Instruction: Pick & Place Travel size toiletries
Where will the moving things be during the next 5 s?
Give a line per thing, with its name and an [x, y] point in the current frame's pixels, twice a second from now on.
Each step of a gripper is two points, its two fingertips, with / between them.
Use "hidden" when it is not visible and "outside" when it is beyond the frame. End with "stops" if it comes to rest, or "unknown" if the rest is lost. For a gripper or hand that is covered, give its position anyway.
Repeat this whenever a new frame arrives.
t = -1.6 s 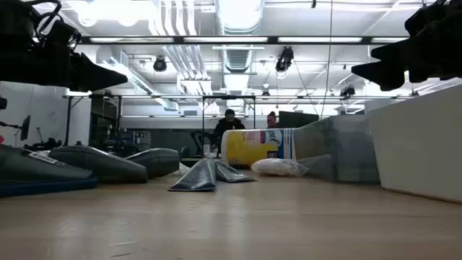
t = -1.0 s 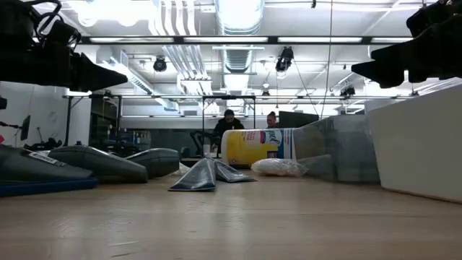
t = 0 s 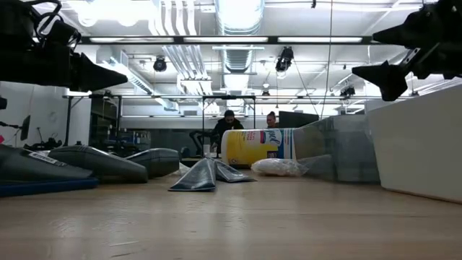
robot's right gripper: [370, 41]/[351, 73] [348, 45]/[334, 75] [282, 23]/[280, 54] [263, 81]/[264, 95] [272, 100]/[269, 109] [264, 93]/[269, 99] [256, 87]/[265, 94] [260, 121]/[267, 121] [266, 140]/[268, 136] [263, 148]/[264, 142] [270, 179]/[268, 169]

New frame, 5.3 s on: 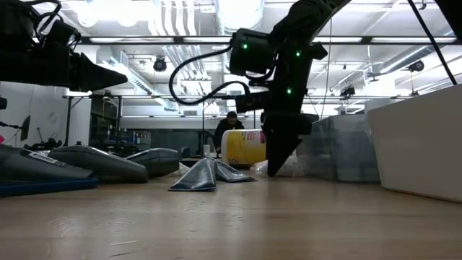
white plastic-wrapped packet: [279, 167] [280, 165] [281, 162] [272, 132] [286, 94] [316, 80] [339, 89] [342, 112] [338, 140] [335, 152] [333, 154]
robot's right gripper: [270, 172]/[268, 163] [269, 170]/[268, 165] [269, 167]/[269, 167] [260, 133]/[260, 133] [270, 79]/[270, 80] [304, 77]/[303, 78] [333, 86]/[333, 86] [330, 109]/[330, 110] [323, 141]/[324, 141] [320, 140]/[322, 141] [316, 129]/[320, 132]

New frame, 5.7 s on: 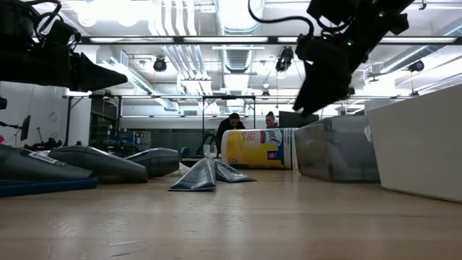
small dark blue tube: [228, 172] [228, 172] [228, 172] [228, 172] [228, 172] [228, 172] [228, 172] [228, 172] [229, 172] [234, 172] [234, 164]
robot's right gripper: [293, 109]/[301, 116] [272, 83]/[277, 87] [246, 79]/[253, 82] [207, 87]/[216, 91] [179, 92]/[191, 97] [192, 110]/[205, 118] [202, 123]/[217, 128] [205, 138]/[227, 142] [205, 168]/[224, 166] [210, 176]/[225, 173] [213, 175]/[221, 174]

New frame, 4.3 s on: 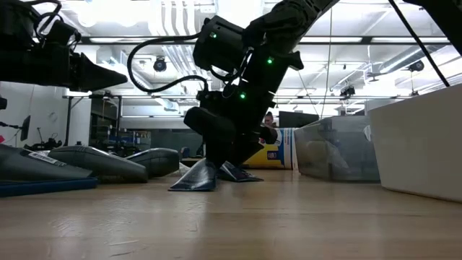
small dark blue tube: [233, 172] [236, 172] [231, 152] [242, 118] [279, 76] [328, 67] [367, 76] [394, 96] [414, 119] hidden hidden
robot's right gripper: [209, 175]/[226, 173] [212, 175]/[222, 174] [213, 166]/[222, 165] [220, 112]/[226, 113] [258, 69]/[262, 76] [306, 69]/[310, 77] [349, 78]/[355, 84] [383, 99]/[392, 102] [394, 118]/[406, 119] [395, 131]/[409, 130] [388, 129]/[410, 128]

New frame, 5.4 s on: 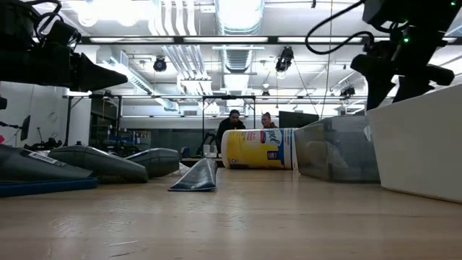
robot's right gripper: [369, 112]/[390, 113] [358, 111]/[380, 113] [338, 102]/[356, 108] [307, 83]/[321, 93] [274, 103]/[289, 112] [230, 114]/[243, 122] [223, 130]/[234, 135] [221, 135]/[231, 140] [212, 125]/[222, 130] [210, 123]/[220, 128] [202, 110]/[214, 119]

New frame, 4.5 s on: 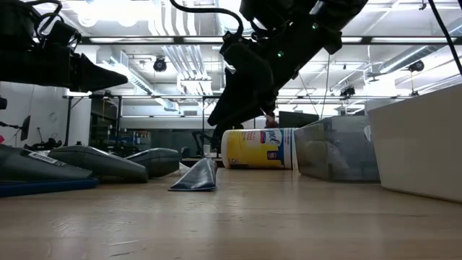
robot's right gripper: [210, 123]/[220, 128] [202, 110]/[214, 119] [206, 112]/[193, 95] [224, 132]/[202, 117] [223, 147]/[190, 130] [221, 165]/[192, 153] [225, 183]/[197, 173] [221, 179]/[206, 174] [216, 159]/[204, 156] [216, 134]/[212, 134] [216, 140]/[201, 137]

